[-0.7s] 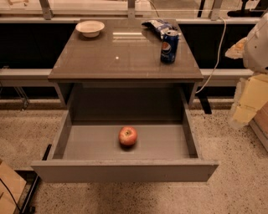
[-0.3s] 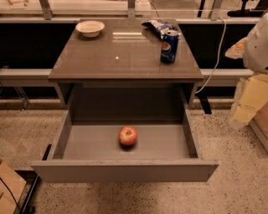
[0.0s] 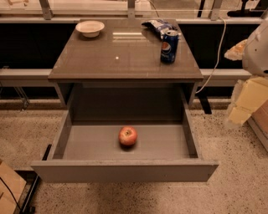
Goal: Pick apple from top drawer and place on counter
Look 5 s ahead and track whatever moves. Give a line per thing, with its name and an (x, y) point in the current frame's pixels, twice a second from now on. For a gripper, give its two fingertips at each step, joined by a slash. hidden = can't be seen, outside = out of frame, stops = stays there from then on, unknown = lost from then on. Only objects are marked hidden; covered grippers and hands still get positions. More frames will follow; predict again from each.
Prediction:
robot gripper: (229, 126)/(225, 56) (202, 120)/(205, 57) (191, 119)/(196, 59) (182, 124)/(189, 66) (161, 138)/(171, 85) (148, 143)/(160, 96) (147, 143)/(160, 96) (130, 145)/(145, 102) (121, 148)/(135, 108) (117, 148)/(130, 116) (117, 143)/(125, 125)

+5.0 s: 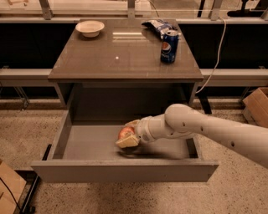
red apple: (127, 136) (133, 127) (139, 118) (148, 78) (152, 61) (150, 56) (146, 56) (144, 57) (142, 60) (139, 58) (137, 56)
robot gripper: (117, 143)/(125, 125) (122, 135)/(130, 116) (127, 126)/(135, 107) (137, 89)/(142, 66) (140, 73)/(145, 49) (138, 68)/(144, 45) (135, 66)/(142, 45) (133, 65)/(140, 47) (131, 65)/(138, 50) (129, 63)/(135, 48) (127, 61)/(134, 47)

